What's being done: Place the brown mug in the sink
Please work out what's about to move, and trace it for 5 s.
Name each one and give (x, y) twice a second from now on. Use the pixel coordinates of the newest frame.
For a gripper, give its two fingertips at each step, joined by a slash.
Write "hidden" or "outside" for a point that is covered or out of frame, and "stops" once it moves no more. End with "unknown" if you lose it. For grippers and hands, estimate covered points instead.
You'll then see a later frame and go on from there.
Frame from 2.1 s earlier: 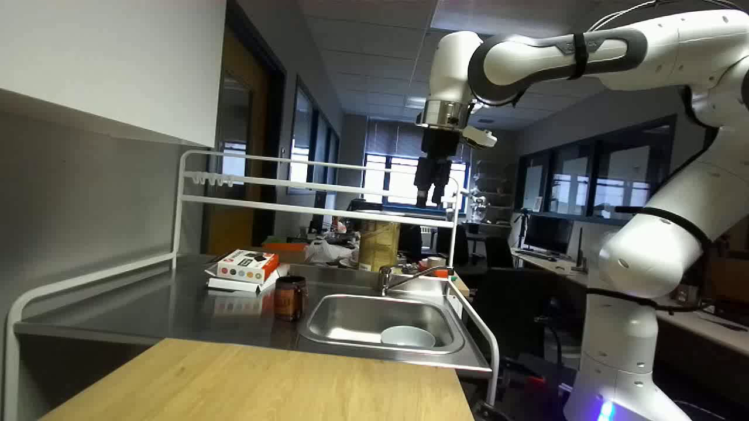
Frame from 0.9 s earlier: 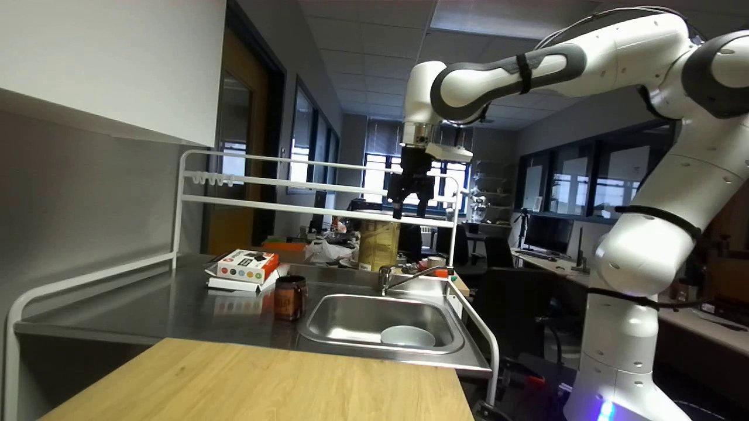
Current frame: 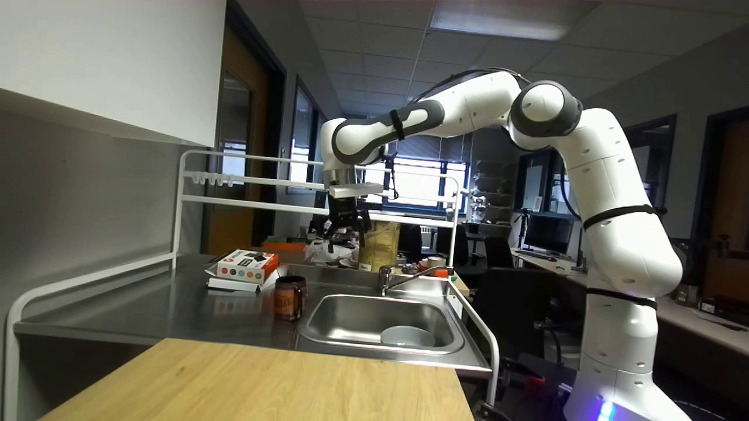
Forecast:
gripper: (362, 246)/(334, 251) (342, 253)/(312, 258) (330, 267)/(300, 271) (329, 275)/(299, 280) (327, 278)/(303, 282) (327, 279)/(308, 282) (330, 271)/(301, 276) (332, 272)/(303, 276) (334, 280)/(305, 284) (333, 284)/(305, 289) (326, 289)/(309, 292)

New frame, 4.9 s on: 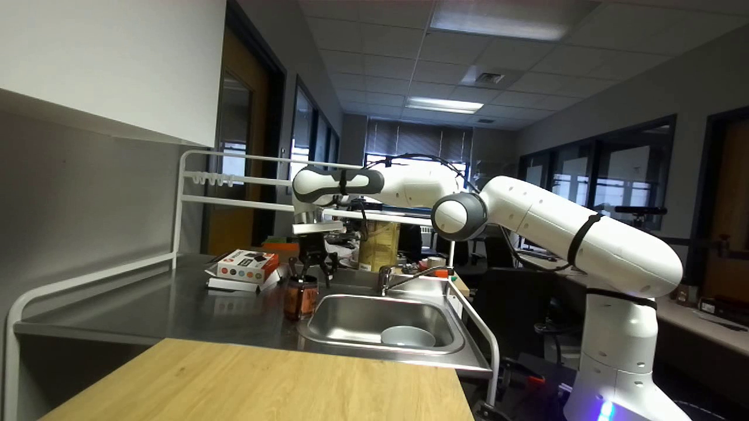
brown mug: (300, 298) (300, 300) (298, 297) (308, 279) (325, 271) (335, 280) (336, 295) (335, 306) (334, 315) (333, 324) (337, 329)
gripper: (328, 287)/(307, 291) (319, 290)/(314, 291) (317, 289)/(314, 289) (324, 267)/(321, 267) (342, 263)/(340, 263) (353, 271)/(350, 271) (354, 283)/(351, 284) (348, 307)/(346, 307) (347, 316)/(345, 317) (347, 317)/(344, 318) (350, 310)/(332, 314)

